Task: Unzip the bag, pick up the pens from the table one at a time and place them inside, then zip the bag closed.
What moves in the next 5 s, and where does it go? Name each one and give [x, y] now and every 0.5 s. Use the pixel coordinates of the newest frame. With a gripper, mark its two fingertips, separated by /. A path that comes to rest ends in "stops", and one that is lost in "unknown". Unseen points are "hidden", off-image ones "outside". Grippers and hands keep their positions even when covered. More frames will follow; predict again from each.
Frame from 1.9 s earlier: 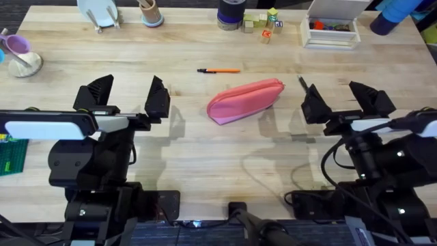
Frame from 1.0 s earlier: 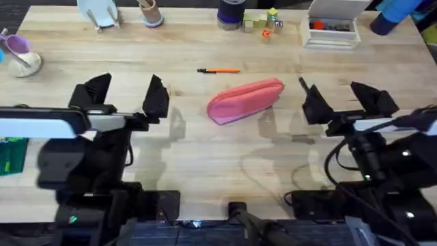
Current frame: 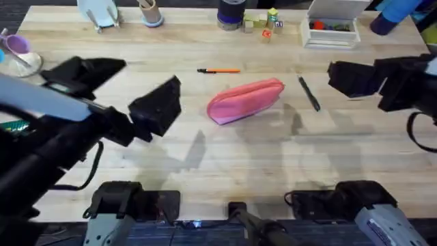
robot's left gripper: [125, 62]/[171, 76] [157, 82]/[192, 109] [168, 83]/[193, 118] [179, 86]/[196, 121] [184, 85]/[199, 116] [194, 83]/[207, 110] [214, 89]/[222, 116] [219, 99]/[222, 108] [220, 103]/[220, 103] stops
robot's right gripper: [334, 63]/[377, 59] [329, 64]/[370, 61] [331, 57]/[373, 53] [331, 58]/[373, 53] [331, 58]/[373, 53] [331, 58]/[373, 53] [331, 58]/[373, 53] [331, 58]/[373, 53] [327, 59]/[367, 53] [315, 61]/[350, 54] [308, 51]/[340, 43]

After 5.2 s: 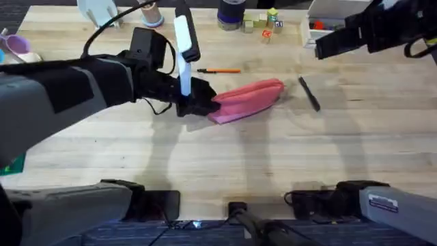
robot's right gripper: [320, 51]/[357, 40] [335, 53]/[370, 24] [331, 63]/[349, 26] [315, 74]/[312, 36] [307, 82]/[298, 47] [302, 86]/[291, 51] [297, 90]/[286, 57] [289, 95]/[278, 70] [285, 93]/[278, 77] [281, 86]/[279, 80] [280, 83]/[280, 83]

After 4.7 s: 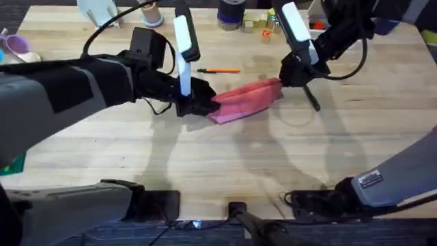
robot's right gripper: [280, 83]/[280, 83] [280, 82]/[280, 82] [284, 77]/[284, 77] [282, 79]/[282, 79] [253, 83]/[253, 83] [247, 81]/[247, 81] [257, 53]/[257, 52] [266, 57]/[283, 29] [271, 57]/[291, 31] [265, 49]/[294, 35] [263, 49]/[292, 37]

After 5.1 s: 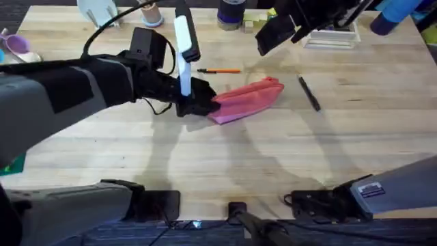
robot's right gripper: [262, 50]/[292, 38] [263, 58]/[290, 48] [259, 73]/[285, 64] [257, 79]/[281, 72] [265, 77]/[274, 75] [272, 76]/[272, 76] [272, 74]/[273, 74] [266, 72]/[267, 72] [251, 77]/[251, 77] [252, 71]/[261, 69] [257, 68]/[284, 54]

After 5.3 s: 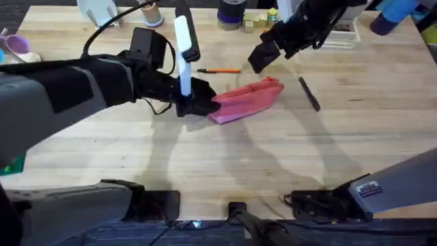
robot's right gripper: [258, 68]/[285, 55] [261, 65]/[288, 53] [261, 67]/[287, 57] [256, 75]/[281, 67] [256, 79]/[280, 72] [259, 79]/[273, 75] [264, 78]/[269, 77] [266, 78]/[267, 78] [260, 79]/[260, 78] [245, 83]/[245, 83] [225, 88]/[225, 88]

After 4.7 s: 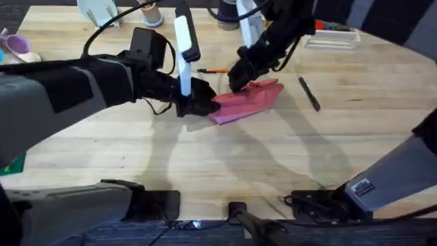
robot's right gripper: [233, 87]/[233, 87] [227, 88]/[227, 88] [233, 71]/[251, 64] [240, 70]/[268, 58] [245, 71]/[273, 61] [242, 79]/[269, 69] [242, 88]/[268, 79] [249, 87]/[257, 84] [255, 85]/[255, 85] [254, 77]/[254, 77] [235, 78]/[235, 78]

